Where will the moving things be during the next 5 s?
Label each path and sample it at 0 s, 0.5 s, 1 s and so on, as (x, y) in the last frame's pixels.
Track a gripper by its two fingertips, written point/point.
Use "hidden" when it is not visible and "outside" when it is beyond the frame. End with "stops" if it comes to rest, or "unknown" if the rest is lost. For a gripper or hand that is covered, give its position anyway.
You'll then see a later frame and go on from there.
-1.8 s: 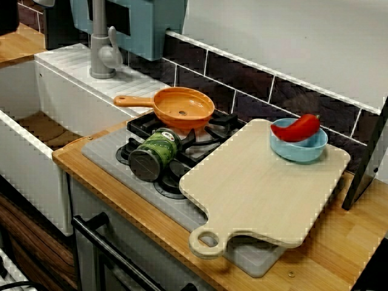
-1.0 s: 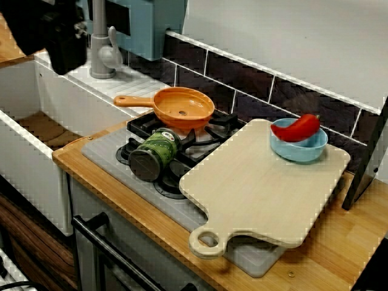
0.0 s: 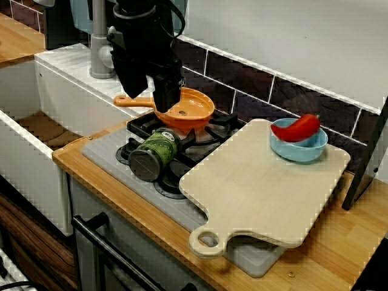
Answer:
green labelled can: (155, 155) (155, 155) (155, 155) (155, 155) (155, 155) (155, 155) (155, 155) (155, 155) (155, 155) (155, 154) (155, 145)
black robot gripper: (133, 98)/(163, 112) (139, 95)/(169, 110) (139, 100)/(169, 114) (139, 104)/(169, 117) (139, 113)/(168, 126) (138, 124)/(168, 136) (138, 131)/(169, 143) (140, 138)/(170, 150) (141, 145)/(172, 157) (141, 144)/(172, 156) (143, 135)/(172, 147)

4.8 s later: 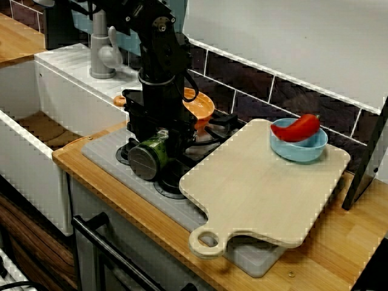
green labelled can: (155, 153) (156, 133) (160, 127) (167, 143) (169, 146) stops
black robot gripper: (142, 144)/(172, 156) (144, 122)/(173, 133) (138, 91)/(167, 100) (119, 47)/(147, 54) (113, 33)/(137, 38) (125, 55)/(149, 66) (135, 75)/(156, 91) (140, 94)/(156, 111) (145, 112)/(155, 131) (152, 118)/(160, 138) (153, 119)/(161, 139)

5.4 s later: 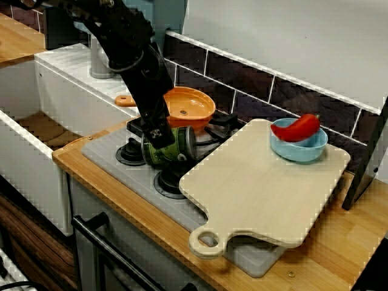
green labelled can: (169, 146) (171, 146) (172, 147) (170, 142) (159, 119) (149, 84) (141, 59) (128, 49) (116, 45) (103, 43) (92, 40)
black robot gripper: (156, 129)/(164, 148) (162, 138)/(171, 159) (167, 142)/(176, 164) (165, 136)/(175, 157) (156, 112)/(164, 130) (143, 78)/(156, 94) (132, 53)/(149, 65) (118, 43)/(137, 54) (105, 39)/(126, 50) (91, 37)/(114, 48) (81, 33)/(104, 45)

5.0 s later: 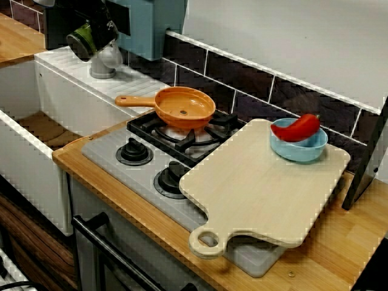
green labelled can: (92, 40) (90, 40) (92, 43) (95, 47) (94, 47) (94, 48) (98, 49) (117, 54) (148, 61) (174, 64) (181, 72)
black robot gripper: (81, 33)/(104, 45) (78, 33)/(102, 45) (80, 37)/(104, 49) (83, 44)/(108, 55) (81, 44)/(107, 55) (81, 45)/(108, 56) (84, 46)/(112, 57) (103, 51)/(131, 62) (134, 57)/(161, 69) (160, 60)/(188, 72) (167, 68)/(196, 80)

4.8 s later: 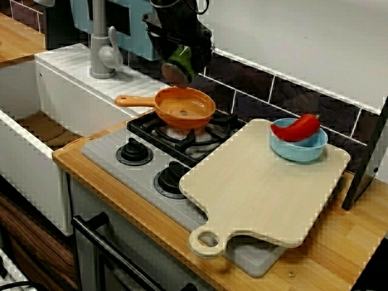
green labelled can: (182, 65) (180, 83) (177, 96) (174, 102) (172, 104) (169, 95) (166, 83) (167, 83) (173, 96) (174, 102) (176, 102)
orange frying pan: (178, 107) (178, 107) (177, 108) (172, 109) (170, 110) (167, 112) stops
black robot gripper: (169, 61)/(196, 73) (166, 78)/(194, 90) (162, 92)/(192, 104) (157, 100)/(189, 111) (155, 102)/(188, 113) (153, 92)/(185, 103) (151, 81)/(182, 91) (152, 81)/(183, 90) (158, 93)/(189, 102) (159, 99)/(191, 111) (160, 99)/(193, 110)

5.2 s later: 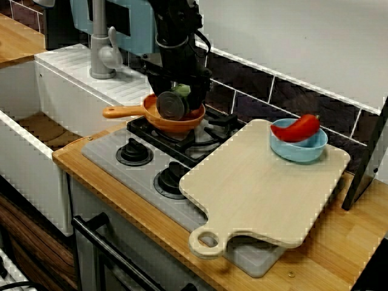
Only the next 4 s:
green labelled can: (176, 101) (181, 91) (174, 76) (168, 70) (166, 70) (167, 72) (183, 82) (198, 98) (190, 103)
black robot gripper: (161, 98)/(193, 109) (166, 87)/(197, 99) (160, 72)/(190, 85) (154, 67)/(184, 79) (152, 67)/(183, 80) (153, 69)/(184, 82) (171, 78)/(198, 94) (189, 90)/(212, 110) (184, 96)/(204, 117)

